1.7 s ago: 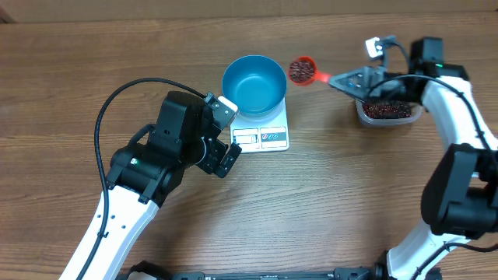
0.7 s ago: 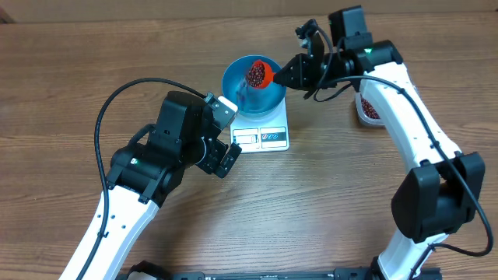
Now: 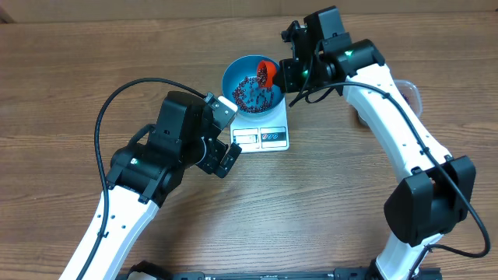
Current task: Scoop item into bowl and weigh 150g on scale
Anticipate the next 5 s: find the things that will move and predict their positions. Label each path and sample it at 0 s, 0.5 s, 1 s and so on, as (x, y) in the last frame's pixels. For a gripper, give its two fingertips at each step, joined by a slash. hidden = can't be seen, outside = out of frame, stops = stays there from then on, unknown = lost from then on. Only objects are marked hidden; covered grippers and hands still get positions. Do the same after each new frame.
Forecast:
red measuring scoop: (268, 74) (264, 74) (261, 74) hidden hidden hidden (334, 56) (367, 70) (401, 84) hidden hidden
robot's right gripper: (277, 81)/(277, 81) (274, 87)/(274, 87) (272, 88)/(272, 88) (266, 87)/(266, 87) (270, 85)/(270, 85) (287, 86)/(287, 86) (371, 66)/(371, 66) (401, 107)/(402, 107) (400, 104)/(400, 104) (396, 109)/(396, 109) (385, 111)/(385, 111)

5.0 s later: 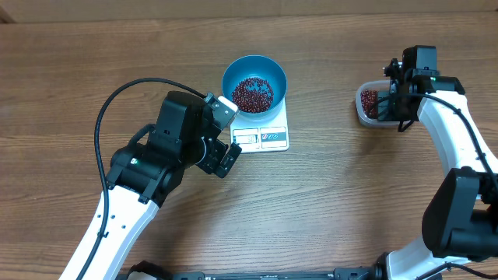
red measuring scoop: hidden hidden (380, 103) (380, 103) (378, 105) (378, 106) (380, 107) (386, 106) (393, 99) (370, 88) (331, 75)
robot's right gripper: (385, 111)/(385, 111) (373, 111)/(373, 111) (381, 109)/(381, 109) (377, 113)/(377, 113) (382, 114)/(382, 114) (380, 116)/(380, 117) (386, 118)/(386, 118) (398, 117)/(398, 117) (408, 113)/(408, 113) (406, 105)/(406, 105) (350, 91)/(350, 91)

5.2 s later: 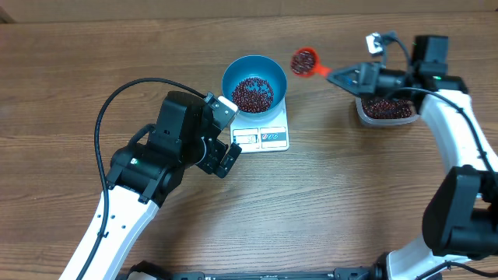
red measuring scoop: (309, 64) (273, 65) (263, 76) (265, 75) (267, 75) (269, 74) (265, 73) hidden hidden hidden (322, 63)
robot's right gripper: (328, 77)/(328, 77) (290, 76)/(290, 76) (275, 87)/(275, 87) (280, 85)/(280, 85) (275, 89)/(275, 89) (279, 87)/(279, 87) (273, 92)/(273, 92) (276, 90)/(276, 90) (269, 91)/(269, 91) (278, 89)/(278, 89) (343, 69)/(343, 69)

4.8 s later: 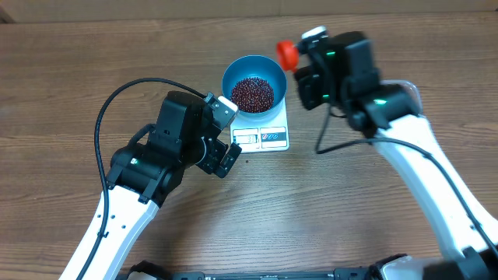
red measuring scoop: (289, 56) (373, 73) hidden hidden hidden hidden (381, 104) (377, 105) (377, 106) (377, 107) (383, 108)
robot's right gripper: (304, 74)/(304, 74) (400, 89)/(400, 89) (400, 112)/(400, 112) (396, 115)/(396, 115) (380, 117)/(380, 117) (376, 116)/(376, 116) (379, 113)/(379, 113) (379, 113)/(379, 113) (377, 115)/(377, 115) (380, 118)/(380, 118) (390, 120)/(390, 120)

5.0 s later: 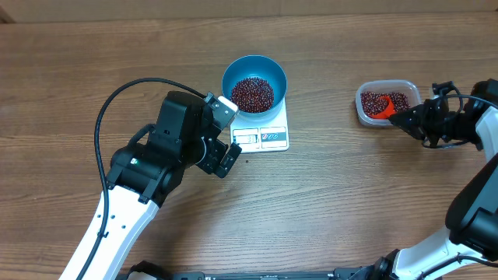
red measuring scoop: (383, 108) (385, 103) (387, 98) (380, 93) (334, 83) (287, 66) (270, 73) (272, 74) (273, 73) (271, 74) (267, 74)
robot's right gripper: (390, 120)/(390, 120) (395, 117)/(395, 117) (402, 114)/(402, 114) (392, 108)/(392, 108) (348, 95)/(348, 95) (303, 79)/(303, 79) (280, 87)/(280, 87) (280, 85)/(280, 85) (280, 86)/(280, 86) (280, 87)/(280, 87) (272, 92)/(272, 92)

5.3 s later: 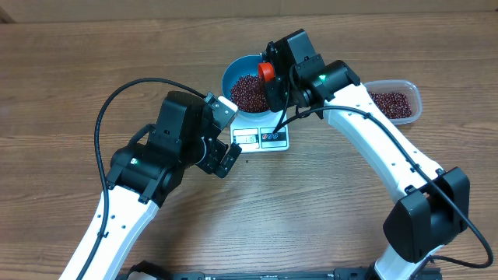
red measuring scoop: (267, 73) (267, 74) (268, 74) hidden (259, 81) (308, 66) (380, 77) (391, 93) hidden hidden (373, 100)
robot's right gripper: (274, 92)/(274, 92) (275, 92)/(275, 92) (275, 92)/(275, 92) (274, 93)/(274, 93) (271, 97)/(271, 97) (316, 83)/(316, 83) (391, 100)/(391, 100) (392, 115)/(392, 115) (387, 120)/(387, 120) (375, 118)/(375, 118) (370, 118)/(370, 118)

